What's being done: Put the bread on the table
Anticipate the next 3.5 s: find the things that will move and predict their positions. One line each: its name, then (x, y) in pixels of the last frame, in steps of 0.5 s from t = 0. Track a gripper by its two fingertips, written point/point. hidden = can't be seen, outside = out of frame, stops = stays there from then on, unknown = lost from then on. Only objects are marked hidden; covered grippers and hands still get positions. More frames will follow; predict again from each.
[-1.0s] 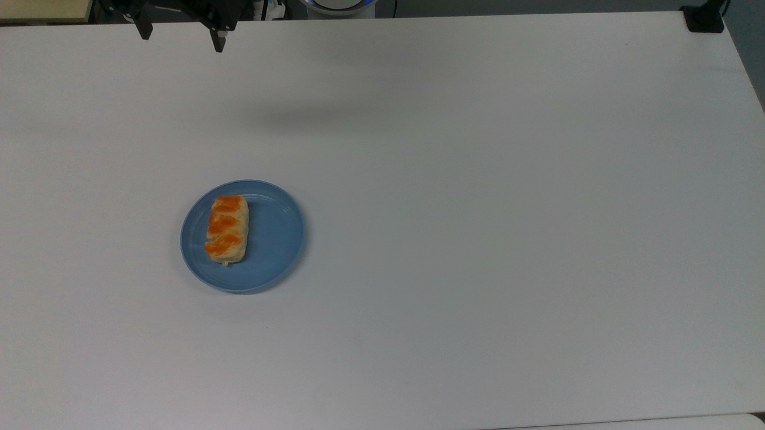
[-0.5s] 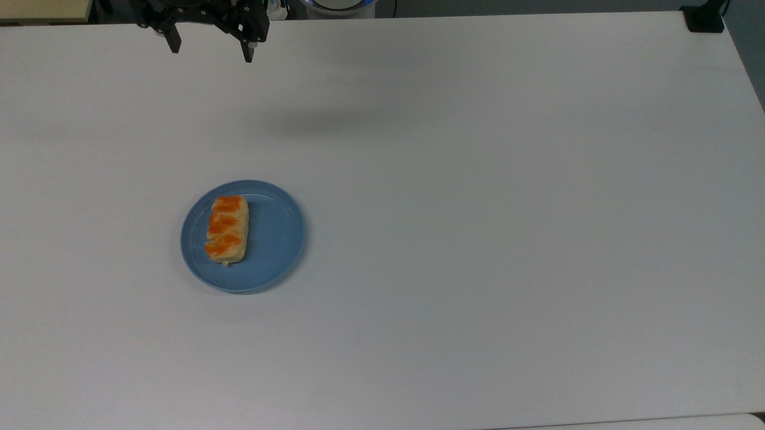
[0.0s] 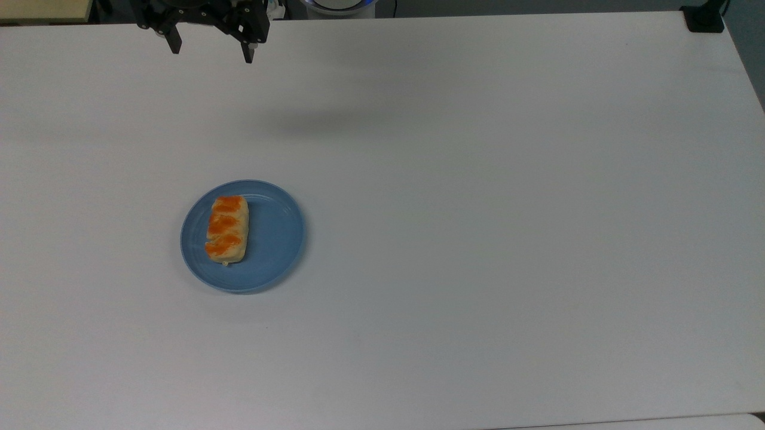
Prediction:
golden bread loaf: (227, 229) (227, 229) (227, 229) (227, 229) (227, 229) (227, 227) (284, 173) (381, 140)
gripper: (181, 49)/(247, 58) (187, 64)/(252, 72) (171, 140)/(233, 150) (192, 211)/(248, 220) (206, 221)/(255, 228) (214, 226)/(241, 230) (277, 160)/(306, 160) (372, 131)/(399, 130)

